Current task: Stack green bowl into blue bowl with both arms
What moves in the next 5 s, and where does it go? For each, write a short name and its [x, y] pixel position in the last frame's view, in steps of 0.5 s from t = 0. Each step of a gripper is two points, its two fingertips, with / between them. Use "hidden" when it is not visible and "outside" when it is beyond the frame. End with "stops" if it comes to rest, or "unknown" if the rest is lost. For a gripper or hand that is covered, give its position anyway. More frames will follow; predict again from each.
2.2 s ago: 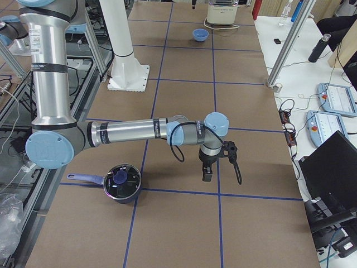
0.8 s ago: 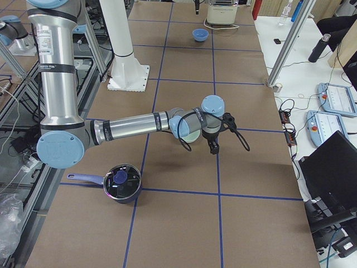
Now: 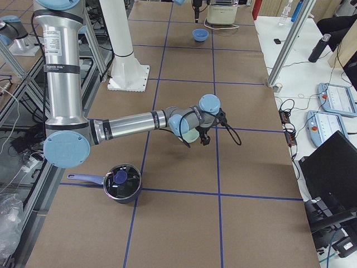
blue bowl: [200, 35] [200, 35] [200, 35] [200, 35] [200, 35] [201, 36] [203, 35] [205, 36] [204, 40] [199, 46] [197, 50]
robot's left gripper: [196, 18]/[196, 22] [198, 21]/[199, 25] [200, 24]/[200, 28] [200, 28]/[200, 31] [199, 31]/[199, 32] [199, 31]/[199, 32] [200, 31]/[200, 31] [202, 33]/[202, 33] [198, 39]/[199, 39] [196, 41]/[196, 42] [193, 46]/[193, 46]
robot's right gripper: [196, 127]/[202, 142] [189, 126]/[195, 141] [187, 129]/[193, 143] [187, 129]/[193, 143] [187, 129]/[193, 143] [187, 129]/[193, 143] [187, 130]/[193, 144] [189, 136]/[196, 150] [190, 140]/[196, 154] [188, 137]/[194, 150] [189, 134]/[195, 148]

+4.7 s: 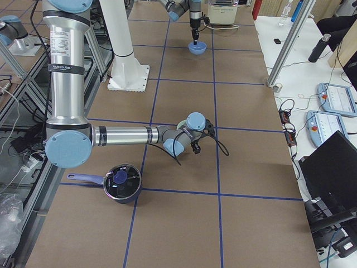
blue bowl: [197, 48] [196, 52] [194, 55] [193, 59] [192, 66] [193, 72] [195, 75] stops
robot's left gripper: [195, 43]/[195, 44] [192, 47]/[192, 48] [191, 51]/[191, 51] [189, 56]/[189, 56] [189, 63]/[189, 63] [191, 68]/[192, 68] [192, 70]/[192, 70] [192, 68]/[194, 71] [194, 61]/[197, 65] [196, 58]/[198, 62] [196, 57]/[199, 61]
robot's right gripper: [188, 136]/[194, 150] [190, 133]/[196, 147] [191, 132]/[197, 145] [192, 131]/[198, 145] [191, 131]/[197, 144] [191, 131]/[197, 145] [191, 131]/[197, 145] [191, 131]/[197, 144] [191, 133]/[195, 143] [191, 136]/[194, 141] [192, 138]/[193, 139]

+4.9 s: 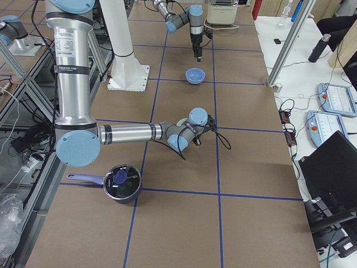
green bowl: [188, 128] [193, 120] [197, 111] [204, 89] [203, 77] [198, 71] [195, 67] [193, 69] [194, 70] stops
robot's left gripper: [196, 57]/[199, 61] [196, 55]/[199, 59] [198, 48]/[199, 51] [198, 40]/[198, 44] [198, 32]/[198, 36] [197, 28]/[196, 32] stops
robot's right gripper: [192, 138]/[193, 139] [194, 135]/[194, 136] [201, 123]/[202, 124] [208, 95]/[208, 96] [204, 80]/[204, 81] [198, 72]/[198, 73] [196, 73]/[196, 73] [195, 75]/[195, 75] [196, 75]/[196, 76] stops

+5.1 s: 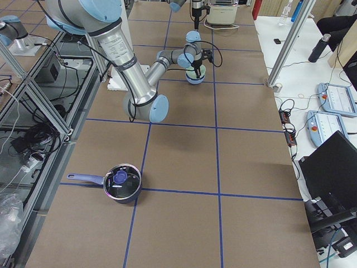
robot's right gripper: [198, 77]/[198, 77] [198, 77]/[198, 77] [198, 77]/[198, 78] [198, 77]/[198, 78] [199, 78]/[199, 79] [198, 74]/[200, 81] [198, 72]/[201, 82] [201, 66]/[203, 76] [202, 67]/[204, 78] [208, 72]/[209, 84] [211, 81]/[211, 94]

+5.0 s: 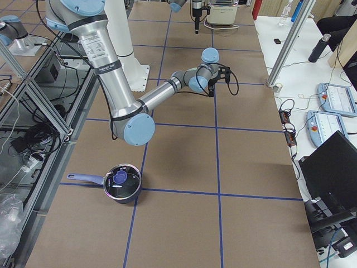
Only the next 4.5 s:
robot's left gripper: [197, 29]/[197, 33] [198, 27]/[196, 32] [199, 21]/[197, 26] [201, 13]/[199, 18] [201, 6]/[200, 10] [200, 1]/[200, 6] [199, 0]/[198, 6] [197, 1]/[196, 6] stops
robot's right gripper: [211, 82]/[211, 94] [212, 101]/[213, 114] [218, 117]/[220, 131] [226, 129]/[227, 145] [229, 143]/[231, 160] [220, 158]/[222, 176] [208, 167]/[209, 185] [203, 168]/[203, 187] stops

